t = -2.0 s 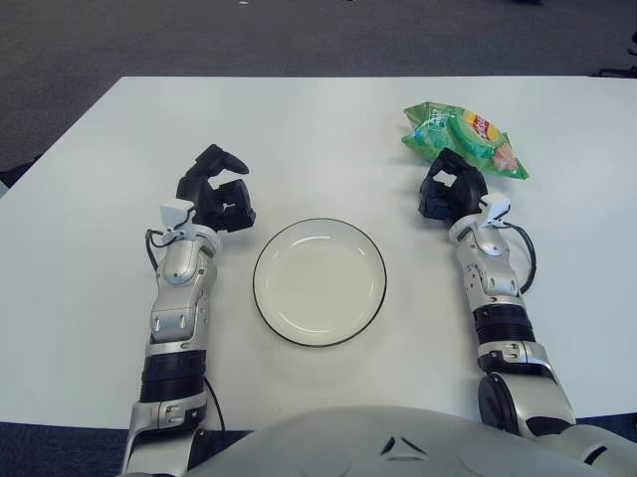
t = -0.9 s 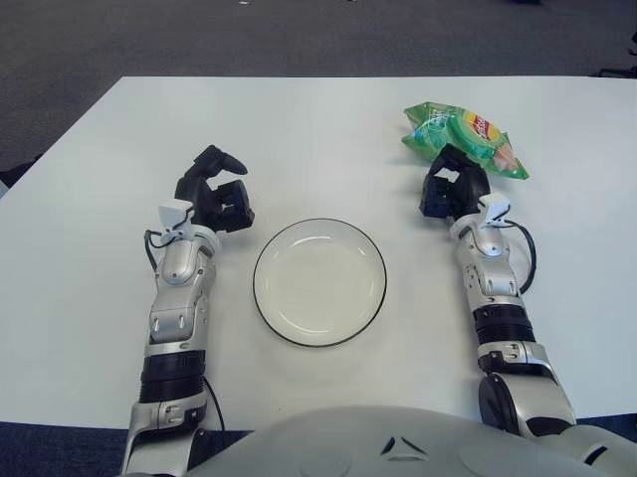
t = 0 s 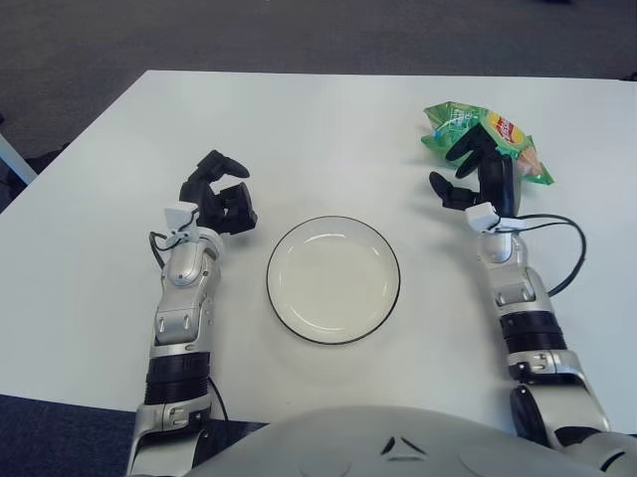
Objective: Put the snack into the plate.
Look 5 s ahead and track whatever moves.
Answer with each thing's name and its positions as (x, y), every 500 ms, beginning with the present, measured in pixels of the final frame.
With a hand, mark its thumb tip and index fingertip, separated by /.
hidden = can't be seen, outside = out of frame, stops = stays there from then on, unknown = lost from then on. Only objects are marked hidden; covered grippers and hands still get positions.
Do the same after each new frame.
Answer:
green chip bag: (486, 141) (483, 140) (483, 140) (481, 139) (479, 139) (476, 138) (470, 139) (469, 144) (471, 146) (476, 146) (483, 147)
left robot hand: (243, 184)/(249, 176) (242, 186)/(248, 178) (242, 186)/(248, 178) (240, 185)/(246, 177) (239, 185)/(245, 177) (239, 185)/(245, 177) (237, 185)/(243, 177) (235, 185)/(241, 176) (233, 183)/(239, 175) stops
right robot hand: (431, 174)/(446, 158) (437, 165)/(458, 124) (444, 152)/(469, 94) (455, 134)/(479, 74) (460, 128)/(479, 74) (461, 132)/(472, 88) (454, 143)/(463, 105) (445, 154)/(454, 118) (440, 159)/(452, 123) (441, 163)/(454, 126) (448, 164)/(460, 127)

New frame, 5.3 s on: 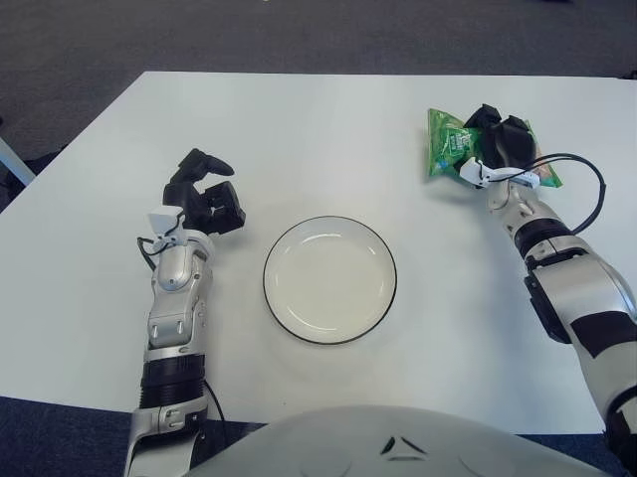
green chip bag: (488, 148) (470, 142) (454, 127) (443, 112) (410, 143) (396, 158) (374, 187) (362, 207) (353, 220) (348, 232) (346, 237)
left robot hand: (229, 182)/(234, 173) (229, 182)/(234, 174) (230, 182)/(235, 173) (232, 183)/(237, 174) (238, 183)/(244, 174) (245, 181)/(251, 173) (248, 181)/(254, 173) (248, 180)/(254, 172) stops
right robot hand: (453, 165)/(464, 127) (446, 160)/(451, 120) (442, 150)/(443, 102) (443, 144)/(438, 80) (430, 177)/(406, 109) (427, 180)/(390, 123) (413, 202)/(366, 159) (403, 218)/(352, 184) (394, 231)/(344, 198) (388, 241)/(340, 205) (392, 240)/(344, 207)

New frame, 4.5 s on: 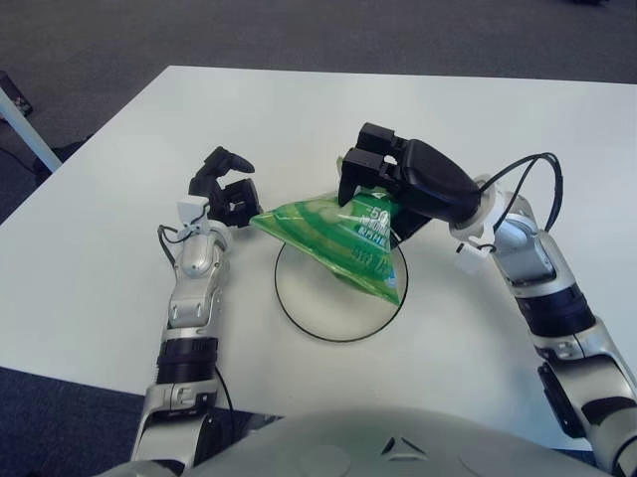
green chip bag: (348, 232) (346, 237) (350, 247) (362, 268) (367, 273) (369, 271) (367, 271) (366, 270) stops
right robot hand: (388, 241)/(340, 205) (392, 240)/(344, 207) (392, 246)/(333, 207) (397, 259)/(327, 201) (405, 257)/(329, 188) (413, 239)/(339, 166) (427, 202)/(367, 127) (439, 181)/(395, 102) (445, 163)/(422, 77) (451, 157)/(448, 87) (464, 145)/(455, 97)

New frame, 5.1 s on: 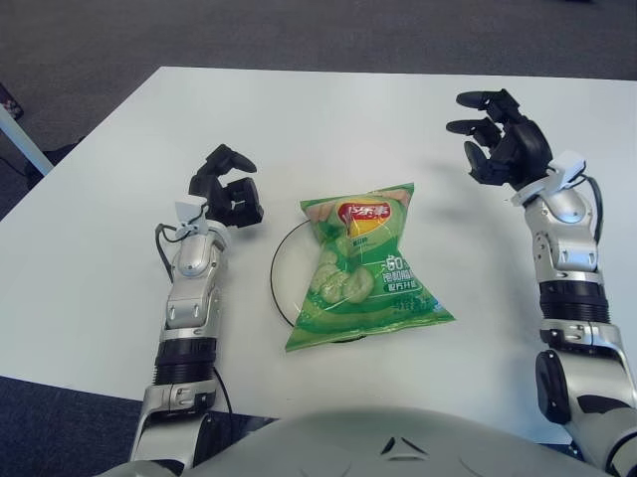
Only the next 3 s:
right robot hand: (467, 142)/(456, 98) (470, 134)/(456, 128) (456, 159)/(448, 160) (453, 172)/(439, 194) (453, 174)/(441, 194) (450, 176)/(439, 194) (446, 177)/(437, 195)

